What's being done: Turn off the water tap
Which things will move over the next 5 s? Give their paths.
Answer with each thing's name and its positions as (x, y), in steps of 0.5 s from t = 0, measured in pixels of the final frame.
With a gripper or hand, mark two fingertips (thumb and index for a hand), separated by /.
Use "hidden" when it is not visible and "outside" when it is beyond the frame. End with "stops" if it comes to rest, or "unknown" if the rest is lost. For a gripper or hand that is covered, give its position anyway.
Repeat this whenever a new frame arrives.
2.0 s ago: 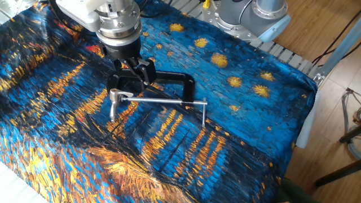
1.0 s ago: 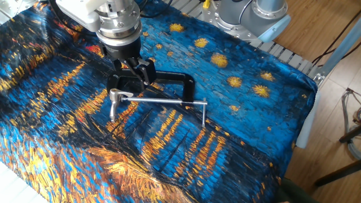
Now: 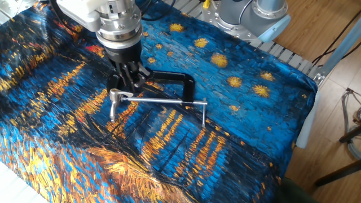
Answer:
gripper: (133, 85)/(133, 85) (133, 87)/(133, 86) (134, 87)/(133, 87) (137, 89)/(137, 89) (138, 91)/(138, 91) (138, 87)/(138, 87) (137, 82)/(136, 81) (129, 86)/(129, 86) (127, 87)/(127, 87) (128, 90)/(128, 90) (127, 96)/(127, 95)

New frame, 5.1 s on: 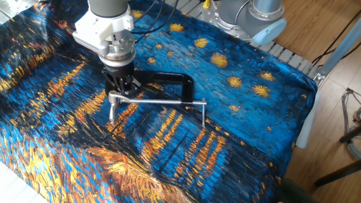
human hand on the right: outside (253, 185)/(236, 158) (185, 107)/(186, 97) stops
human hand on the left: outside outside outside outside (229, 150)/(222, 151) (226, 141)/(221, 141) (227, 141)/(222, 140) (227, 141)/(222, 140) (227, 141)/(222, 140) (227, 141)/(222, 140) (225, 140)/(219, 139)
gripper: (126, 96)/(126, 96) (123, 97)/(123, 97) (121, 101)/(121, 101) (123, 101)/(122, 101) (127, 93)/(127, 93) (133, 101)/(132, 101) (130, 104)/(130, 104) (125, 105)/(125, 104) (117, 106)/(117, 105) (109, 106)/(109, 105) (117, 101)/(116, 101)

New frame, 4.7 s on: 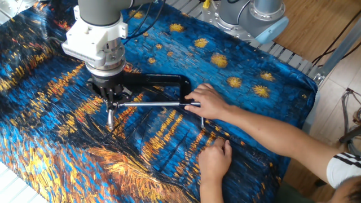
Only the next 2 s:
human hand on the left: (227, 141)/(222, 140) (223, 139)/(217, 138) (210, 134)/(201, 134) (153, 118)/(133, 116) (130, 111)/(106, 109)
gripper: (109, 105)/(108, 105) (119, 98)/(119, 98) (125, 76)/(124, 76) (128, 63)/(127, 62) (130, 63)/(130, 63)

